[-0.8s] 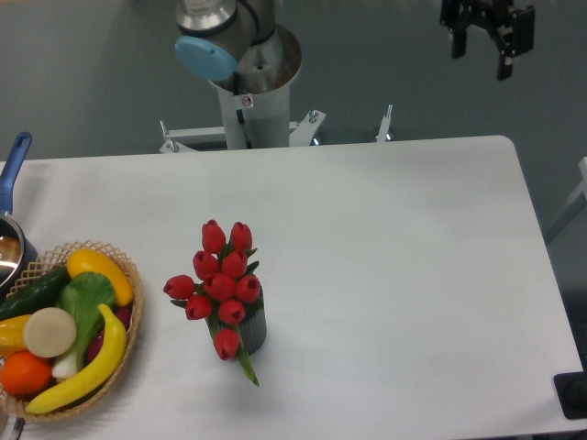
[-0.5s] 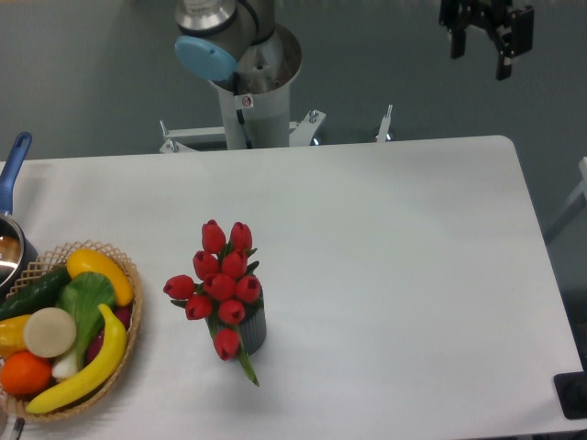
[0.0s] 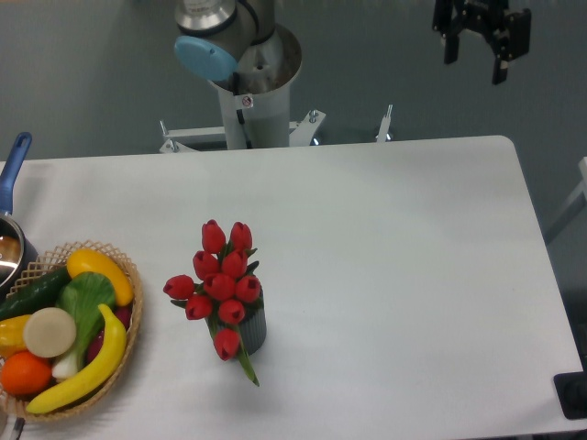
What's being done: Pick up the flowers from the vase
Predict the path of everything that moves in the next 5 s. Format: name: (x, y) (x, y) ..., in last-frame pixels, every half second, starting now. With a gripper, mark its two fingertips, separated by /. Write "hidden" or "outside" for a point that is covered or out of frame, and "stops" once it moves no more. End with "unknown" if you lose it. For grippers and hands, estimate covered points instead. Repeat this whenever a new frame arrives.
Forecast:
gripper: (497, 79)/(452, 60) (486, 91)/(429, 80) (457, 123)/(395, 113) (416, 161)/(358, 148) (374, 196)/(319, 174) (345, 232)/(294, 202) (308, 260)/(263, 223) (279, 278)/(238, 238) (264, 299)/(226, 256) (256, 306)/(220, 262) (243, 313)/(209, 268)

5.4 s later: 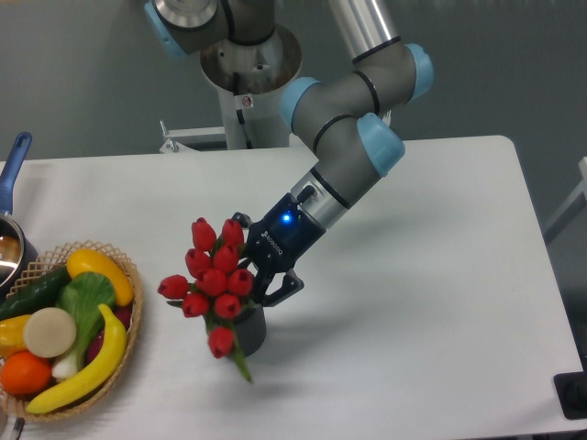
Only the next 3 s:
red tulip bouquet: (214, 288) (215, 292) (217, 287) (216, 267) (228, 245) (271, 219) (314, 203)
gripper: (235, 312)/(211, 279) (231, 308)/(213, 285) (230, 304)/(212, 282) (225, 283)/(203, 260) (229, 272)/(203, 248) (273, 249)/(241, 225) (346, 237)/(310, 216)

